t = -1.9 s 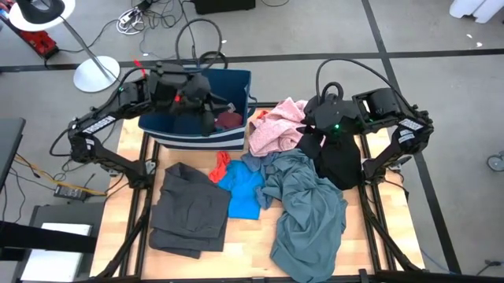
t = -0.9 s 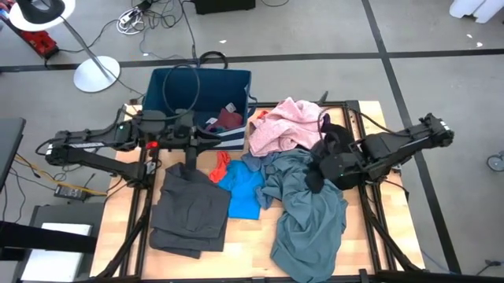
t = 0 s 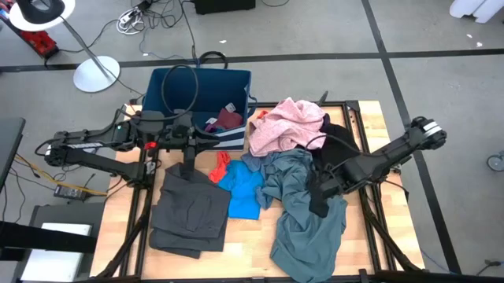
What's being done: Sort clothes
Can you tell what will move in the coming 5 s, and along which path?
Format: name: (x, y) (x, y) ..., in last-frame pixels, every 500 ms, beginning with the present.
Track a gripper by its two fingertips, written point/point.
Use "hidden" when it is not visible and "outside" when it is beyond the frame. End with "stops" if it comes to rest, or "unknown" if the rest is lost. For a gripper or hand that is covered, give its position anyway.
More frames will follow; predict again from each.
gray-green shirt: (306, 214) (306, 214) (306, 214) (299, 203) (293, 192) (287, 181) (266, 154) (245, 127) (241, 126) (245, 136) (245, 134)
robot's left gripper: (218, 138)/(219, 141) (219, 136)/(219, 140) (219, 133)/(220, 137) (219, 133)/(220, 137) (219, 133)/(220, 137) (219, 132)/(220, 136) (215, 124)/(216, 129) (199, 113)/(200, 117) stops
robot's right gripper: (311, 203)/(318, 187) (307, 213)/(313, 196) (308, 209)/(313, 198) (317, 199)/(318, 199) (316, 171)/(316, 171) (292, 126)/(292, 126) (266, 71)/(266, 71) (235, 26)/(235, 26) (214, 53)/(214, 53) (225, 100)/(226, 99) (226, 94)/(232, 88)

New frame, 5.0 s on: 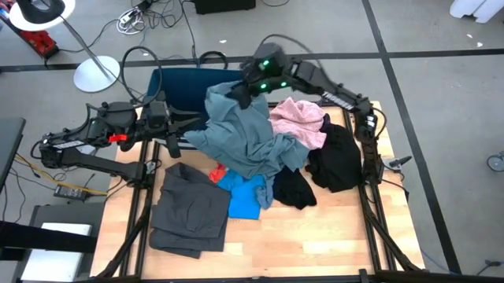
robot's right gripper: (226, 94)/(232, 88) (281, 110)/(287, 100) (292, 146)/(298, 136) (276, 147)/(281, 135) (269, 154)/(271, 139) (258, 133)/(259, 132) (257, 79)/(257, 79) (213, 64)/(213, 64) (216, 97)/(218, 93) (237, 96)/(242, 86) (278, 126)/(284, 114)

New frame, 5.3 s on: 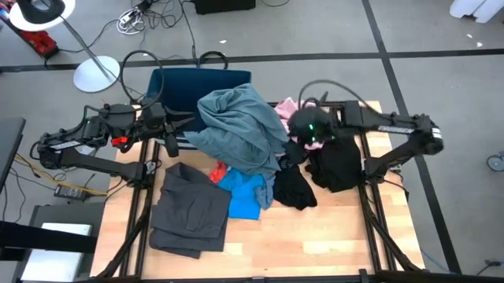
robot's right gripper: (282, 147)/(287, 137) (267, 160)/(272, 149) (254, 152)/(259, 144) (255, 147)/(255, 146) (277, 139)/(277, 138) (251, 92)/(251, 92) (207, 78)/(207, 78) (212, 93)/(215, 89) (240, 90)/(244, 81) (275, 116)/(278, 108) (283, 144)/(286, 138)

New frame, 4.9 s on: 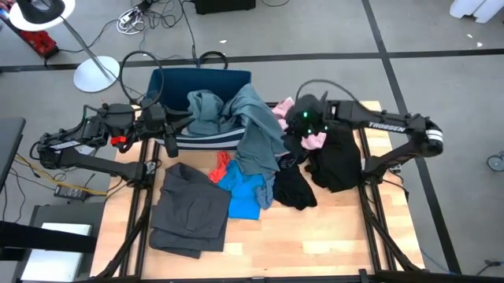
gray-green shirt: (239, 126) (238, 126) (236, 125) (236, 123) (235, 114) (234, 106) (233, 101) (232, 108) stops
robot's right gripper: (281, 139)/(284, 133) (271, 153)/(273, 148) (263, 160)/(265, 156) (264, 157)/(264, 157) (279, 123)/(279, 122) (256, 78)/(256, 78) (220, 46)/(220, 46) (211, 92)/(212, 91) (225, 85)/(228, 77) (268, 108)/(272, 102) (278, 129)/(281, 124)

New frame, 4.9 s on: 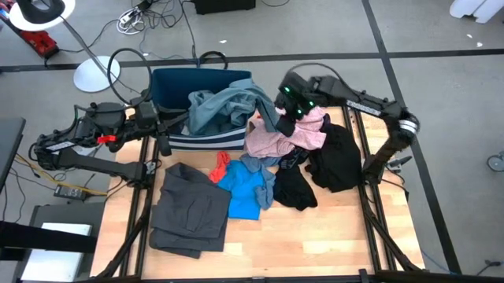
gray-green shirt: (232, 108) (230, 108) (226, 107) (223, 106) (219, 104) (218, 106) (217, 109) stops
robot's left gripper: (186, 111)/(188, 116) (186, 111)/(188, 116) (186, 112)/(188, 117) (191, 124)/(193, 128) (195, 128)/(196, 133) (189, 129)/(190, 133) (189, 129)/(190, 133) (188, 124)/(189, 129) (197, 130)/(198, 135) (207, 143)/(208, 148) (234, 163)/(234, 168)
robot's right gripper: (279, 127)/(282, 122) (272, 124)/(276, 119) (262, 126)/(262, 126) (261, 101)/(261, 101) (223, 63)/(223, 63) (201, 89)/(201, 88) (208, 93)/(211, 88) (233, 95)/(238, 88) (270, 125)/(274, 117) (302, 162)/(305, 157) (305, 174)/(309, 168)

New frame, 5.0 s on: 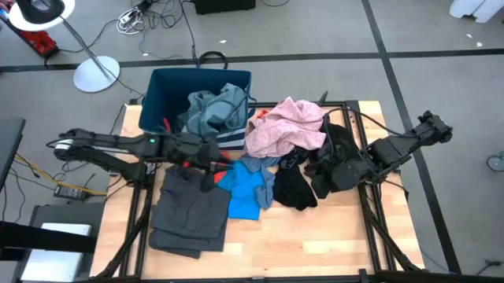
bright blue garment: (242, 189) (242, 189) (242, 189) (242, 190) (244, 193) (248, 189) (252, 161) (237, 134) (209, 107) (181, 79) (188, 103)
robot's left gripper: (234, 163)/(234, 168) (246, 173)/(246, 178) (240, 174)/(241, 182) (241, 183)/(241, 190) (241, 191)/(241, 196) (245, 183)/(245, 183) (245, 162)/(245, 162) (226, 112)/(226, 112) (180, 78)/(180, 78) (159, 67)/(159, 68) (176, 92)/(177, 92)
robot's right gripper: (305, 174)/(309, 168) (313, 179)/(316, 174) (312, 178)/(316, 173) (312, 178)/(316, 172) (312, 177)/(316, 172) (309, 177)/(313, 172) (302, 191)/(306, 186) (302, 190)/(305, 186) stops

